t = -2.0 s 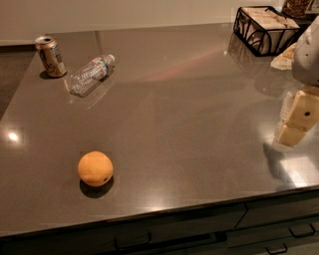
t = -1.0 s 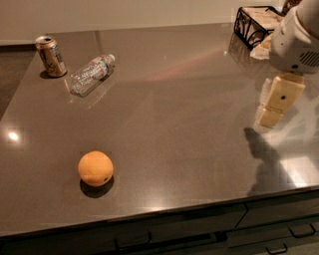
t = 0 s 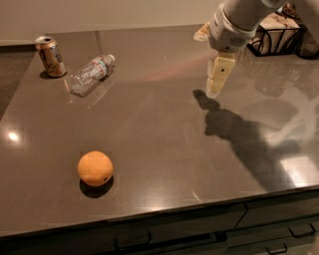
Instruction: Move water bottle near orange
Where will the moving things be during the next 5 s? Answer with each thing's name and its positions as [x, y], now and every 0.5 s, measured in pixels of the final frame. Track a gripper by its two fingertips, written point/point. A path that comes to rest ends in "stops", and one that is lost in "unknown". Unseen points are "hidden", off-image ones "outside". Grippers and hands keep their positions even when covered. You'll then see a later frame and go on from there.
robot gripper: [194, 38]/[211, 96] [167, 34]/[189, 89] [142, 31]/[170, 83] [126, 31]/[161, 79] [117, 33]/[156, 78] [112, 35]/[153, 78] [107, 38]/[151, 78] [92, 43]/[141, 75] [81, 48]/[134, 75] [72, 54]/[129, 75] [64, 60]/[123, 75]

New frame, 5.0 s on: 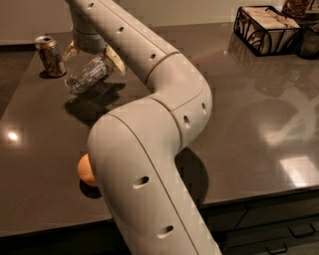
clear plastic water bottle: [89, 75] [89, 74] [91, 73] [93, 71] [95, 67] [97, 68] [97, 76] [98, 76] [96, 83] [93, 94] [92, 106]
robot gripper: [64, 60]/[123, 75] [66, 66]/[118, 79] [74, 70]/[108, 79] [81, 70]/[103, 76] [84, 65]/[106, 71] [86, 63]/[109, 72] [88, 69]/[111, 79] [88, 70]/[112, 80] [85, 79]/[110, 88] [80, 92]/[107, 99] [79, 104]/[106, 110]

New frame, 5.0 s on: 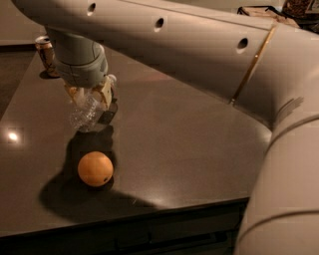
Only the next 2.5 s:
clear plastic water bottle: [92, 106] [94, 116] [97, 123] [97, 126] [97, 127] [98, 128]
robot gripper: [79, 104]/[106, 110] [81, 115]/[108, 120] [84, 123]/[111, 127] [80, 126]/[111, 130] [67, 124]/[121, 131] [56, 122]/[132, 131]

